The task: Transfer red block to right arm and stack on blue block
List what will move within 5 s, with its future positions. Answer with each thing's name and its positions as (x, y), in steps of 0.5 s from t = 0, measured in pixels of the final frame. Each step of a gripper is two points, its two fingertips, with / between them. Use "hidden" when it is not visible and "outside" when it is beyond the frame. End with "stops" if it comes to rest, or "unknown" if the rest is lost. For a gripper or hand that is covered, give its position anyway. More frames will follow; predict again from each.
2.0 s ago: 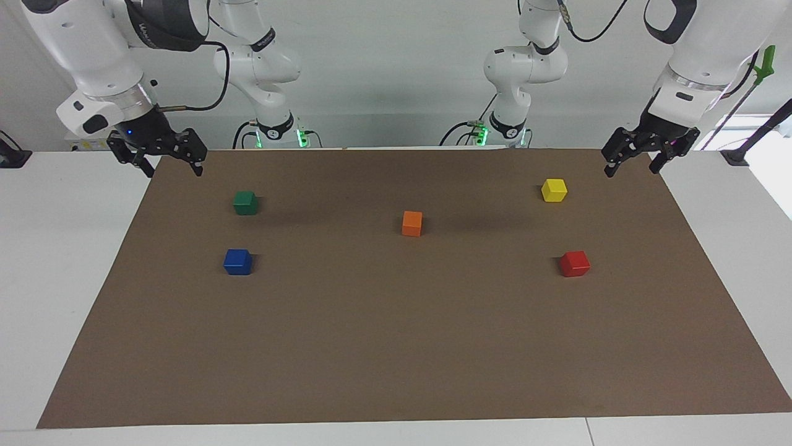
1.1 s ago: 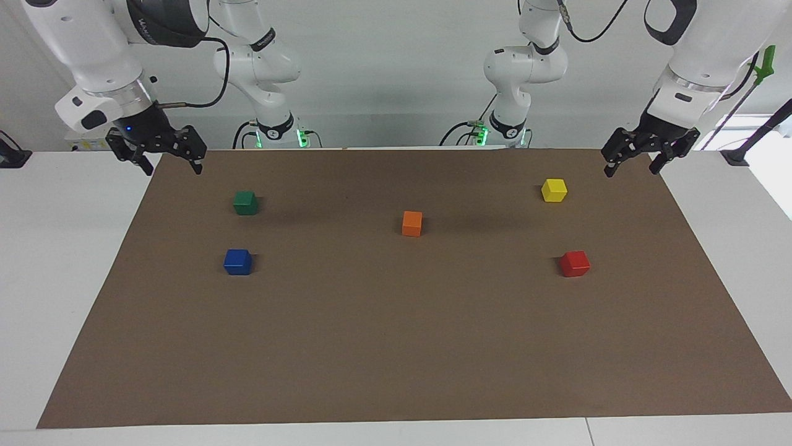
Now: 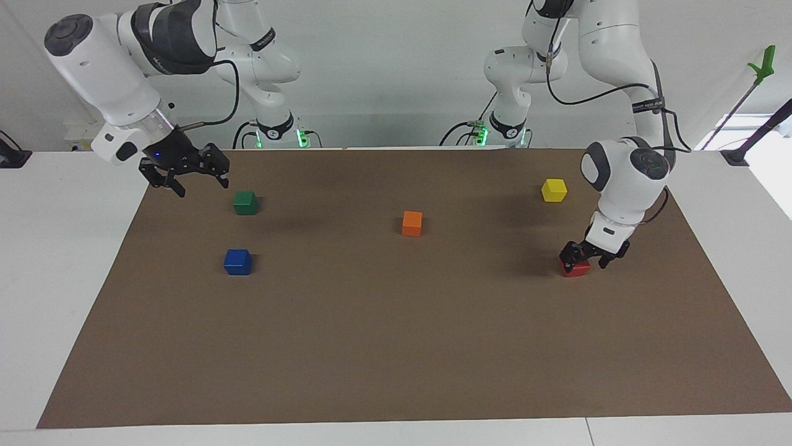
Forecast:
red block: (574, 264) (573, 262) (555, 240) (498, 191) (412, 148) (373, 144) (371, 141) (372, 140) (374, 140) (375, 141) (378, 149)
robot's left gripper: (566, 273)/(598, 269) (564, 273)/(582, 270) (536, 238)/(548, 228) (485, 177)/(489, 163) (402, 167)/(402, 150) (371, 164)/(369, 148) (369, 159)/(368, 143) (370, 158)/(369, 142) (371, 157)/(371, 141) (379, 164)/(377, 137) (425, 168)/(420, 143)
robot's right gripper: (191, 195)/(230, 187) (239, 204)/(266, 187) (277, 198)/(287, 174) (311, 171)/(306, 141) (356, 151)/(338, 120) (372, 150)/(346, 126) (378, 149)/(351, 125) (384, 147)/(363, 125) (386, 145)/(372, 130) (386, 147)/(372, 131) (388, 153)/(374, 136)

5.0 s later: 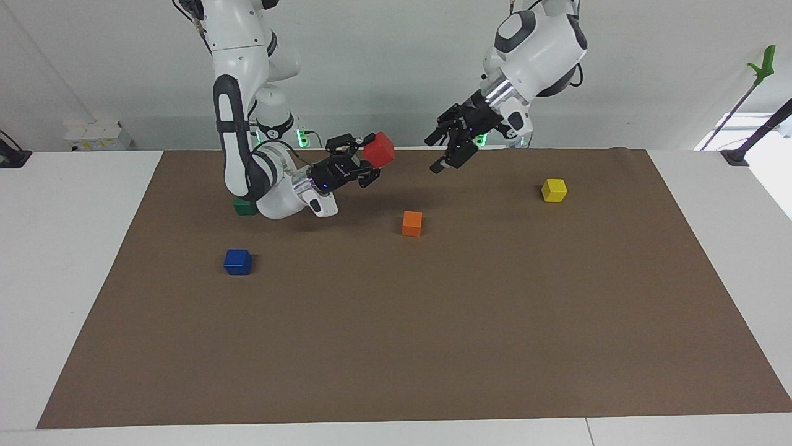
red block: (379, 150) (382, 159) (353, 147) (319, 155) (273, 188) (241, 221) (230, 236) (234, 247) stops
robot's left gripper: (431, 170)/(425, 144) (502, 195)/(494, 173) (556, 213)/(566, 194) (591, 198)/(622, 183) (596, 191)/(637, 185) (594, 190)/(635, 185) (603, 179)/(644, 173) (603, 173)/(645, 168) (596, 167)/(637, 162) (590, 159)/(630, 154) (586, 157)/(627, 152)
robot's right gripper: (388, 154)/(375, 137) (392, 164)/(385, 146) (357, 154)/(357, 133) (299, 167)/(310, 149) (246, 201)/(266, 194) (228, 220)/(250, 220) (222, 241)/(243, 242) (226, 246)/(247, 247) (226, 245)/(247, 247) (224, 247)/(247, 248) (207, 238)/(244, 239)

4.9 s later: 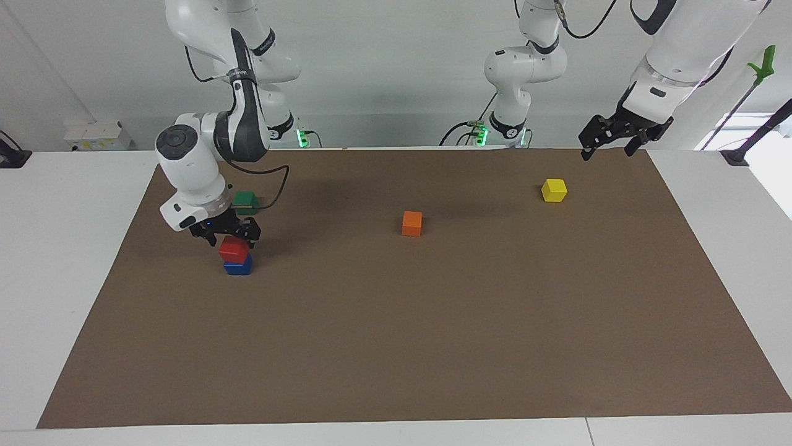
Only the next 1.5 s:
robot's right gripper: (213, 242)/(249, 245) (177, 197)/(221, 195) (167, 152)/(213, 148) (160, 158)/(206, 154)

